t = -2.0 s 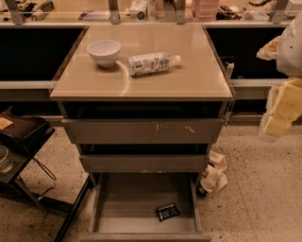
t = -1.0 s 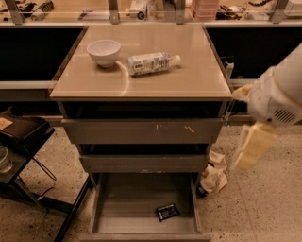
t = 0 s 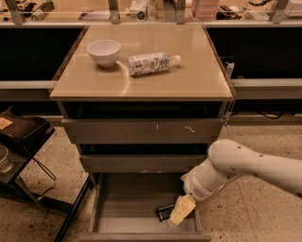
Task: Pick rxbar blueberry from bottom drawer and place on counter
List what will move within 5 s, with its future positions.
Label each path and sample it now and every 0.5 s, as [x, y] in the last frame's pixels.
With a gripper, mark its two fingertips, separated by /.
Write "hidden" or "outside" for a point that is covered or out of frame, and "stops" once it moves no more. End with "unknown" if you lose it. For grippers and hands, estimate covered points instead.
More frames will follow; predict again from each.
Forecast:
robot gripper: [171, 225]/[182, 178] [169, 225]/[180, 180] [176, 219]/[190, 176] [183, 203]/[198, 171] [185, 203]/[200, 172] [182, 202]/[199, 174] [180, 192]/[200, 172] [181, 194]/[201, 173] [179, 197]/[199, 175] [172, 206]/[192, 183] [169, 211]/[189, 188]

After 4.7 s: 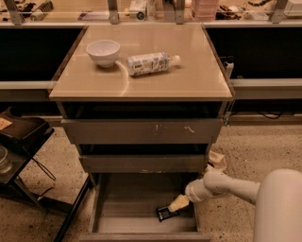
robot gripper: [170, 209]/[190, 186] [168, 211]/[189, 189] [167, 213]/[188, 192] [166, 215]/[187, 195] [166, 212]/[191, 187] [162, 211]/[187, 188] [159, 211]/[183, 189] [157, 213]/[181, 192] [154, 221]/[176, 200] stops

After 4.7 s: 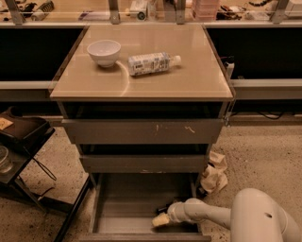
dark blue RXBAR snack bar: [168, 212] [168, 212] [168, 212] [168, 212] [168, 210] [171, 206] [182, 191] [189, 184] [193, 186] [201, 183] [209, 181]
robot gripper: [153, 223]/[176, 201] [153, 223]/[175, 202] [152, 223]/[175, 202] [154, 220]/[174, 202] [158, 215]/[174, 202] [162, 209]/[176, 199] [173, 191]/[187, 183] [180, 184]/[194, 177] [184, 185]/[198, 178] [192, 182]/[204, 175] [200, 178]/[210, 171]

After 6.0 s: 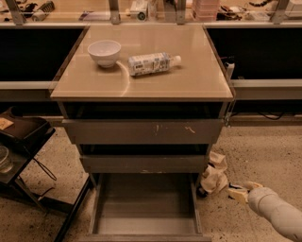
dark blue RXBAR snack bar: [238, 192] [222, 178] [210, 167] [209, 162] [216, 138] [225, 86] [228, 55] [222, 40] [215, 26] [194, 19] [158, 28]
robot gripper: [227, 190]/[245, 184] [210, 177]/[227, 169] [198, 165]/[212, 156] [197, 160]/[213, 151] [203, 135]/[216, 127] [209, 82]/[224, 70] [212, 49]/[228, 37] [206, 35]/[222, 22] [199, 20]/[215, 8] [179, 15]/[193, 4] [142, 26]/[153, 16]

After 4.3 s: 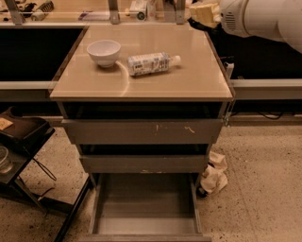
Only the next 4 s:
dark blue RXBAR snack bar: [206, 16] [170, 25] [161, 37] [198, 59] [209, 66] [207, 64] [202, 62] [197, 60] [197, 60]
robot gripper: [191, 11]/[206, 0] [154, 23]/[166, 12] [146, 35]/[153, 26] [183, 54]/[193, 46] [194, 60]/[204, 52] [194, 58]/[203, 51] [188, 57]/[197, 49] [182, 56]/[191, 48] [182, 56]/[191, 48]

